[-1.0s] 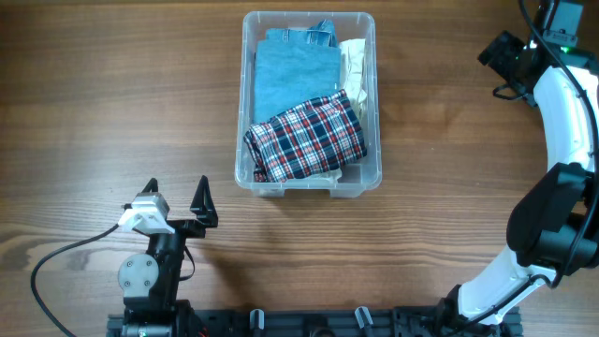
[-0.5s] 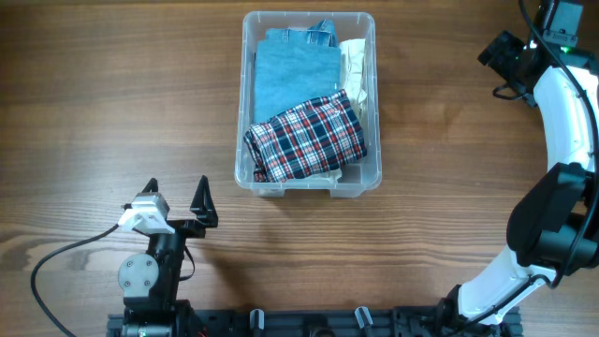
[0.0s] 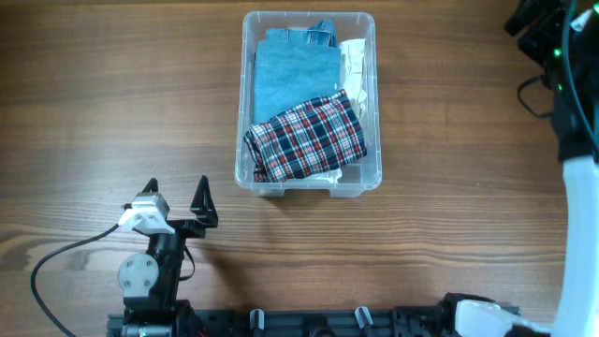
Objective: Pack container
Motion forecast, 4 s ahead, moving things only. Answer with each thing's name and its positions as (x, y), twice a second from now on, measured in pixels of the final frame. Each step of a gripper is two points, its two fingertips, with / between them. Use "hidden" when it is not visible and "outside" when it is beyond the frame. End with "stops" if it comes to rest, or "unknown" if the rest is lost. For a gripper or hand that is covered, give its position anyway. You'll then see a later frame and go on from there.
robot's right gripper: outside/(579, 33) (588, 56)/outside (527, 114)/(574, 143) (469, 155)/(509, 167) (444, 163)/(489, 166) (433, 170)/(480, 172) stops

